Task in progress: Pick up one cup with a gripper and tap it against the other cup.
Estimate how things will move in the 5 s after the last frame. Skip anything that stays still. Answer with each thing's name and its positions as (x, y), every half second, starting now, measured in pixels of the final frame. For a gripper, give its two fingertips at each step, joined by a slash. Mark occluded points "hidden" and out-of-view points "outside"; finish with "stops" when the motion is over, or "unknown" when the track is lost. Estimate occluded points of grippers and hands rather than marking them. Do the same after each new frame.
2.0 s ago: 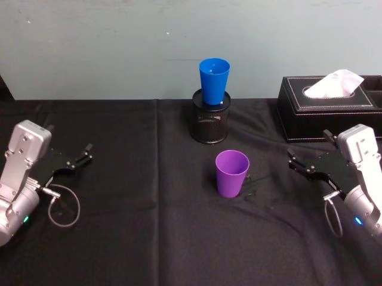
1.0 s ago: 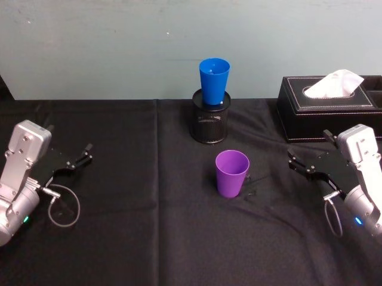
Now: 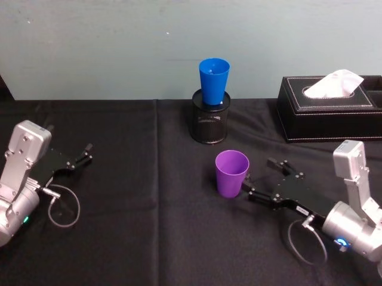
purple plastic cup: (232, 173) (232, 173) (232, 173) (232, 171) (233, 154) (234, 137) stops
robot's right gripper: (244, 184)/(268, 162) (222, 183)/(246, 161) (215, 176)/(240, 155) (214, 169)/(236, 152) (215, 154)/(235, 139) (215, 130)/(237, 114) stops

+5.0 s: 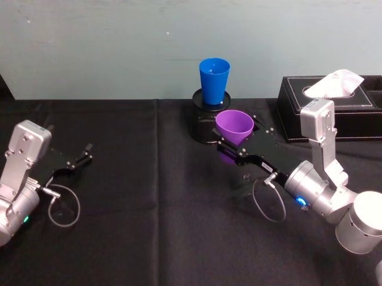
purple plastic cup: (234, 136) (234, 136) (234, 136) (234, 134) (232, 122) (229, 107) (225, 98) (223, 95) stops
blue plastic cup: (214, 80) (214, 80) (214, 80) (214, 80) (214, 80) (213, 78) (210, 74) stops
robot's right gripper: (215, 132)/(237, 116) (215, 132)/(237, 116) (215, 132)/(237, 116) (215, 132)/(237, 116) (215, 117)/(238, 103) (210, 98)/(234, 88) (207, 89)/(232, 81) stops

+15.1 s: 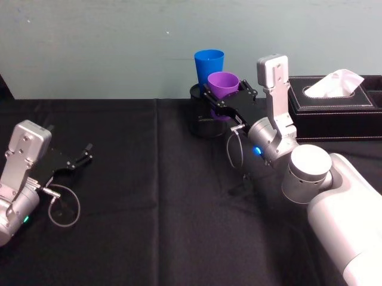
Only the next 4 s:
purple plastic cup: (223, 95) (228, 113) (233, 133) (235, 160) (233, 170) stops
blue plastic cup: (209, 72) (212, 77) (214, 80) stops
robot's right gripper: (206, 87)/(230, 79) (209, 95)/(234, 86) (215, 127)/(241, 117) (217, 158)/(242, 147) (213, 161)/(245, 148) (242, 128)/(280, 116) (277, 134)/(314, 126) stops

